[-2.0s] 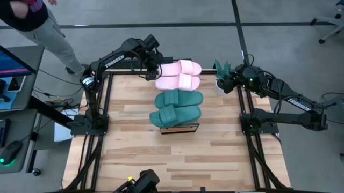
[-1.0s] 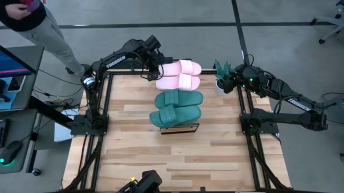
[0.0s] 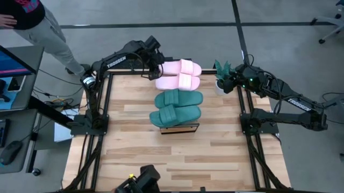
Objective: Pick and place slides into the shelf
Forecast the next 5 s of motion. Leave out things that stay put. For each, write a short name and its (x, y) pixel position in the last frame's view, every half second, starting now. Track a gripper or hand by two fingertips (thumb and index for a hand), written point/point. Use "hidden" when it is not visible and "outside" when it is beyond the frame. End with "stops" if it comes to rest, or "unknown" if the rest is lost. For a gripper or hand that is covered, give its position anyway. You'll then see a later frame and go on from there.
human hand: (12, 16)/(16, 21) (13, 17)/(17, 21) (16, 16)/(21, 21) (20, 17)/(25, 22) (23, 19)/(26, 24) (23, 19)/(27, 24) stops
robot's left gripper: (159, 72)/(159, 72) (159, 69)/(159, 69) (155, 65)/(155, 65) (150, 83)/(150, 83) (156, 90)/(156, 90) (158, 90)/(158, 90) (156, 85)/(156, 85) (156, 69)/(156, 69) (151, 62)/(151, 62) (148, 61)/(148, 61) (147, 59)/(147, 59)
robot's right gripper: (225, 75)/(229, 73) (225, 75)/(229, 73) (225, 75)/(229, 73) (225, 75)/(228, 73) (223, 78)/(227, 75) (223, 78)/(227, 76) (221, 79)/(224, 77) (209, 74)/(211, 71) (206, 70)/(208, 66) (204, 70)/(206, 66) (201, 75)/(203, 71)

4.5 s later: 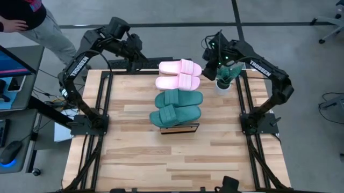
robot's left gripper: (148, 61)/(148, 61) (147, 59)/(147, 59) (147, 58)/(147, 58) (147, 58)/(147, 58) (147, 59)/(147, 59) (147, 59)/(147, 59) (147, 59)/(147, 59) (146, 62)/(146, 62) (146, 65)/(146, 65) stops
robot's right gripper: (204, 70)/(206, 66) (201, 75)/(203, 71) (201, 74)/(202, 71) (202, 76)/(203, 72) (200, 75)/(201, 72) (198, 71)/(200, 68) (201, 70)/(203, 66) (205, 65)/(207, 61) (204, 73)/(206, 69) (203, 78)/(205, 74) (205, 84)/(206, 80)

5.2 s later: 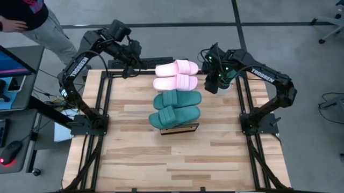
robot's left gripper: (147, 69)/(147, 69) (146, 70)/(146, 70) (146, 70)/(146, 70) (144, 71)/(144, 71) (136, 67)/(136, 67) (144, 73)/(144, 73) (147, 78)/(147, 78) (151, 77)/(151, 77) (153, 76)/(153, 76) (154, 74)/(154, 74) (156, 75)/(156, 75)
robot's right gripper: (205, 84)/(206, 80) (202, 87)/(203, 83) (199, 85)/(201, 82) (200, 84)/(202, 80) (209, 69)/(212, 65) (222, 71)/(225, 68) stops

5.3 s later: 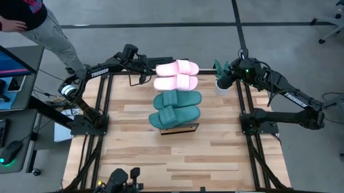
human hand: (25, 23)/(27, 27) (25, 23)/(27, 27) (25, 22)/(27, 26) (20, 22)/(23, 26) (16, 22)/(19, 26) outside outside outside outside outside (21, 7)/(23, 13)
robot's left gripper: (156, 73)/(156, 74) (156, 71)/(156, 71) (154, 69)/(154, 69) (152, 60)/(152, 60) (145, 62)/(145, 62) (140, 72)/(140, 72) (136, 76)/(136, 76) (136, 76)/(136, 76) (140, 85)/(140, 85) (148, 91)/(148, 91) (154, 90)/(154, 90)
robot's right gripper: (224, 70)/(228, 67) (224, 70)/(228, 67) (224, 70)/(228, 67) (224, 70)/(228, 67) (224, 70)/(228, 67) (225, 70)/(228, 67) (214, 74)/(217, 72) (207, 73)/(210, 71) (209, 70)/(213, 68) stops

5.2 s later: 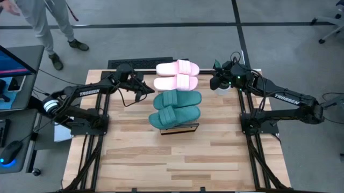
robot's left gripper: (154, 91)/(154, 91) (155, 90)/(155, 90) (154, 86)/(154, 86) (154, 82)/(154, 82) (153, 85)/(153, 85) (143, 77)/(143, 77) stops
robot's right gripper: (211, 71)/(214, 68) (211, 71)/(214, 68) (211, 71)/(214, 68) (211, 71)/(214, 68) (211, 71)/(214, 69) (205, 76)/(209, 73) (200, 84)/(202, 82) (198, 88)/(199, 85) (198, 86)/(200, 83) (197, 89)/(198, 86) (196, 89)/(197, 86)

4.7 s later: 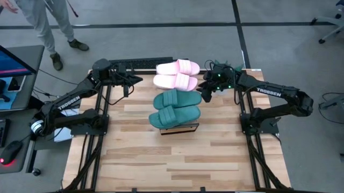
robot's right gripper: (196, 90)/(198, 86) (195, 89)/(197, 86) (192, 86)/(194, 83) (195, 86)/(196, 84) (197, 85)/(198, 85) (199, 85)/(199, 85) (195, 85)/(195, 85) (196, 84)/(196, 84) (196, 80)/(196, 80) (201, 79)/(201, 79) (199, 86)/(199, 86)

